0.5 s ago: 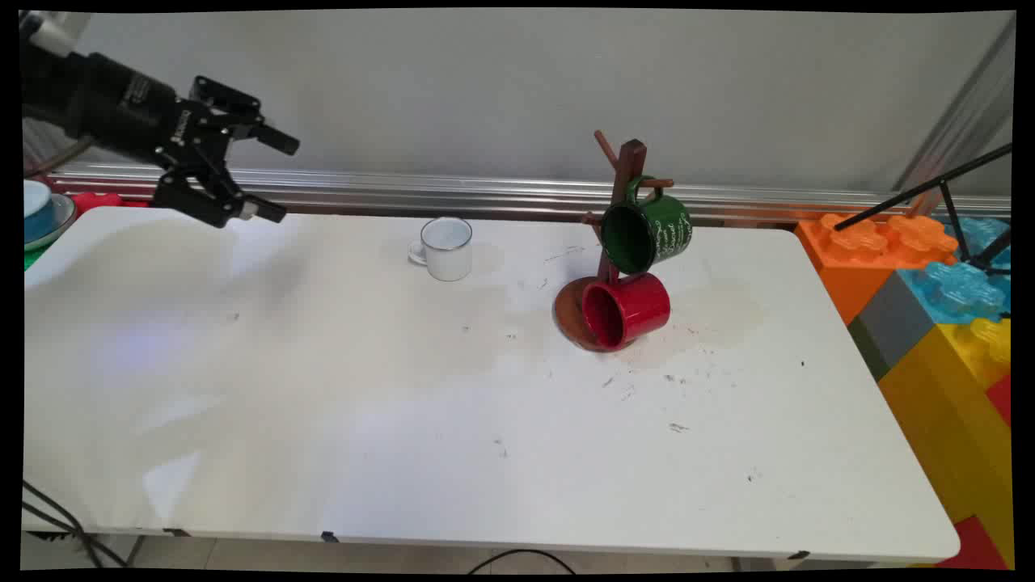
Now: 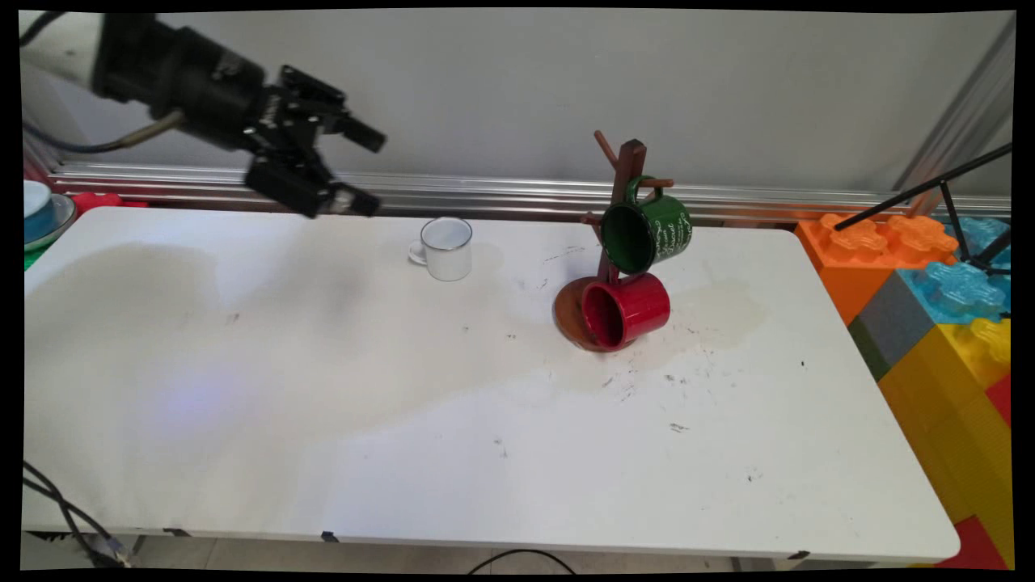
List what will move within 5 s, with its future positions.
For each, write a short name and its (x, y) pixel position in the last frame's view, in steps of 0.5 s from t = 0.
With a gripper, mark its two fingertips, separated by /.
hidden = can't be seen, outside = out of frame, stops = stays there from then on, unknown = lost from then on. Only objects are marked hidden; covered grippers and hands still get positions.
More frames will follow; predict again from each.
green mug with white lettering: (647, 231) (647, 231) (647, 231) (647, 231) (647, 229) (650, 228) (656, 229) (668, 225) (680, 221) (687, 220) (675, 228)
black robot gripper: (382, 144)/(377, 207) (466, 167)/(477, 220) (550, 190)/(576, 234) (619, 223)/(651, 258) (657, 245)/(685, 271) (668, 248)/(700, 272) (668, 236)/(698, 261) (679, 234)/(704, 255) (690, 233)/(710, 249) (696, 234)/(711, 246) (682, 246)/(695, 257)

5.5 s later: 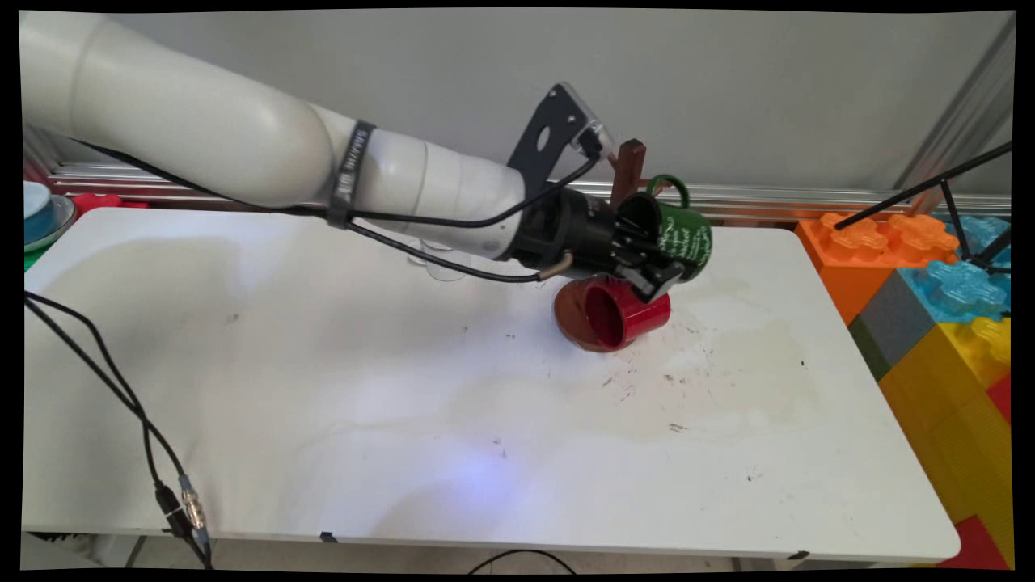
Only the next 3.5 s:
green mug with white lettering: (665, 236) (587, 241) (524, 248) (485, 259) (446, 270) (427, 283) (425, 293) (425, 300)
black robot gripper: (670, 257)/(679, 267) (590, 263)/(596, 276) (525, 271)/(528, 284) (482, 281)/(480, 292) (439, 292)/(433, 299) (419, 304)/(411, 310) (417, 314)/(409, 319) (417, 321)/(409, 326)

